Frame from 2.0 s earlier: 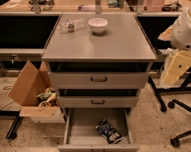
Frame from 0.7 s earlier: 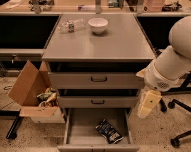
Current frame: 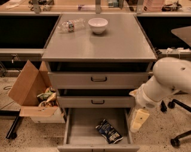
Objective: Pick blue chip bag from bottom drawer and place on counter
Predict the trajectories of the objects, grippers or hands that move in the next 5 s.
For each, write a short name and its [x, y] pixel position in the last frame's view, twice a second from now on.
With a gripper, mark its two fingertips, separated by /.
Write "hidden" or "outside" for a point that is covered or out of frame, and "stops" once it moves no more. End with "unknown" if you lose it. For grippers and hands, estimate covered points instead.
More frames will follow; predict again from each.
robot gripper with yellow fingers: [129, 94]/[133, 131] [124, 105]/[126, 140] [120, 112]/[122, 144] [118, 115]/[119, 145] [116, 115]/[118, 143] [115, 118]/[115, 144] [114, 121]/[113, 144] [113, 121]/[110, 141] [111, 121]/[108, 139] [110, 124]/[107, 136] [109, 126]/[106, 134]

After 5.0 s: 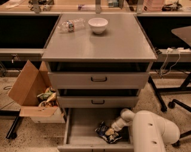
blue chip bag: [108, 133] [111, 131] [113, 128] [115, 126] [116, 125] [117, 123] [117, 117] [117, 105] [116, 96] [121, 82] [129, 51]
robot gripper with yellow fingers: [109, 126]/[106, 134] [111, 124]/[109, 132] [114, 122]/[112, 129] [115, 120]/[114, 128] [116, 118]/[115, 127] [117, 117]/[116, 126] [118, 111]/[118, 121] [118, 99]/[118, 109] [118, 91]/[118, 101] [122, 76]/[122, 88] [130, 45]/[130, 59]

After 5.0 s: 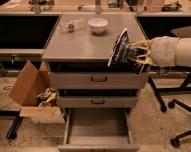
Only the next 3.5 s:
blue chip bag: [129, 51] [126, 46] [124, 40] [116, 34] [109, 31] [105, 33] [104, 36] [102, 35]
robot gripper with yellow fingers: [130, 45]/[130, 59] [127, 39]/[127, 53] [125, 34]/[125, 46] [117, 28]/[116, 39] [109, 24]/[109, 35] [105, 26]/[106, 37] [101, 26]/[103, 42] [103, 18]/[107, 49]

